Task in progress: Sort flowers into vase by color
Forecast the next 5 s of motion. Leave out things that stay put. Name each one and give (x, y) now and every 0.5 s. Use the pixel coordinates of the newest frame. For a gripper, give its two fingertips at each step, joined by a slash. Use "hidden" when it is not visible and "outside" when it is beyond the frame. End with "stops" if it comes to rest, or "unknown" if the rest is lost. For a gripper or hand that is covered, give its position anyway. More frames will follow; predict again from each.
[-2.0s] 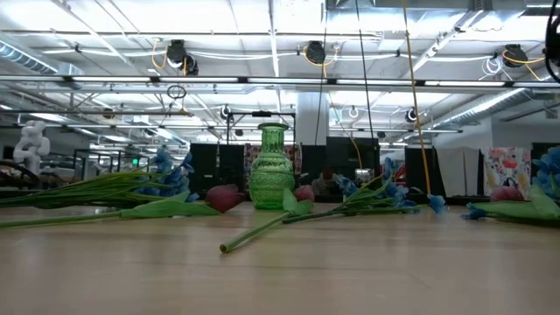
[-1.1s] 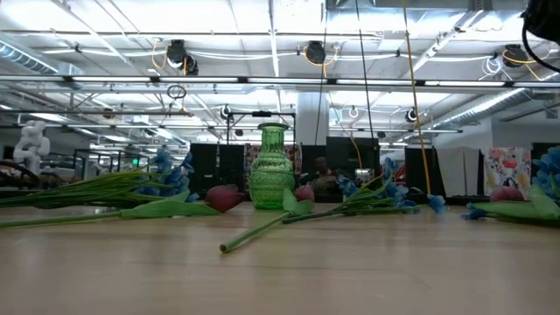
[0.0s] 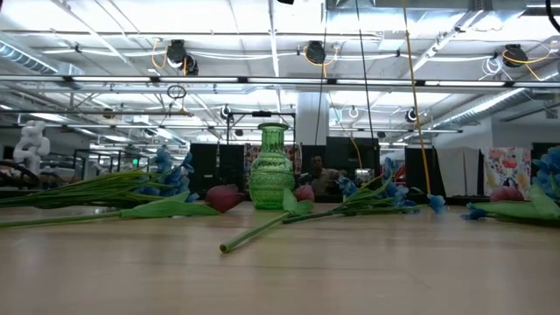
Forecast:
robot's left gripper: outside outside outside outside (486, 11)/outside outside outside outside outside outside outside

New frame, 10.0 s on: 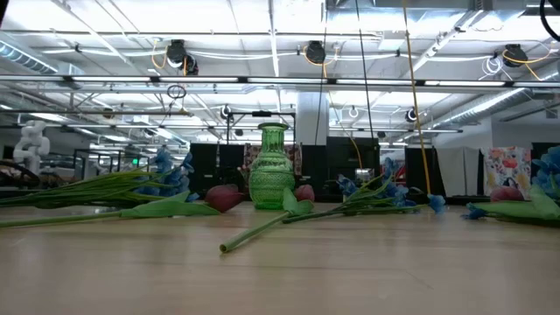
robot's left gripper: outside outside outside outside outside outside outside outside (204, 12)/(215, 24) (191, 20)/(199, 34) (192, 90)/(202, 91)
robot's right gripper: outside outside outside outside outside outside outside (304, 22)/(304, 28) (265, 72)/(270, 73) (305, 66)/(306, 66) (338, 78)/(336, 73)

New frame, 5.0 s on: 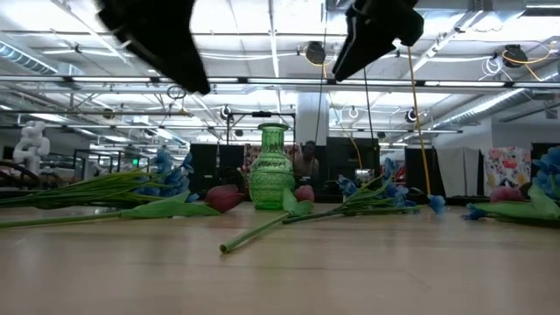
red tulip with green stem: (147, 210) (147, 210) (147, 210) (147, 210) (147, 210) (147, 210) (148, 210) (149, 211) (157, 208) (165, 206) (176, 170)
blue flower bunch: (115, 187) (115, 187) (115, 187) (115, 187) (115, 187) (115, 187) (115, 187) (115, 187) (126, 187) (136, 187) (140, 188)
robot's left gripper: (192, 90)/(202, 91) (155, 135)/(173, 134) (159, 135)/(176, 134) (152, 150)/(173, 153) (115, 183)/(133, 191) (101, 201)/(114, 212) (109, 211)/(117, 218) (110, 220)/(112, 224) (112, 222)/(112, 222) (122, 207)/(122, 207) (133, 189)/(133, 189)
robot's right gripper: (338, 78)/(336, 73) (335, 74)/(334, 71) (331, 71)/(331, 68) (326, 67)/(326, 64) stops

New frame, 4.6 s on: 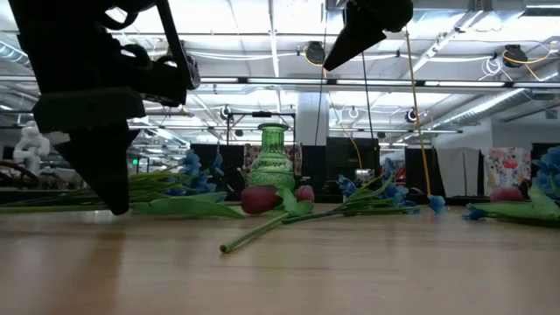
red tulip with green stem: (166, 206) (178, 161) (190, 116) hidden hidden hidden hidden hidden hidden hidden hidden
robot's left gripper: (122, 204)/(122, 205) (139, 181)/(139, 181) (155, 128)/(155, 128) (131, 17)/(131, 16) outside outside outside outside outside outside outside
robot's right gripper: (327, 67)/(327, 65) (327, 67)/(327, 65) (326, 67)/(328, 65) (323, 68)/(326, 66) (313, 63)/(318, 63) (295, 41)/(303, 47) (294, 33)/(300, 41) (284, 18)/(289, 25) (287, 20)/(292, 27) (285, 17)/(290, 25) outside

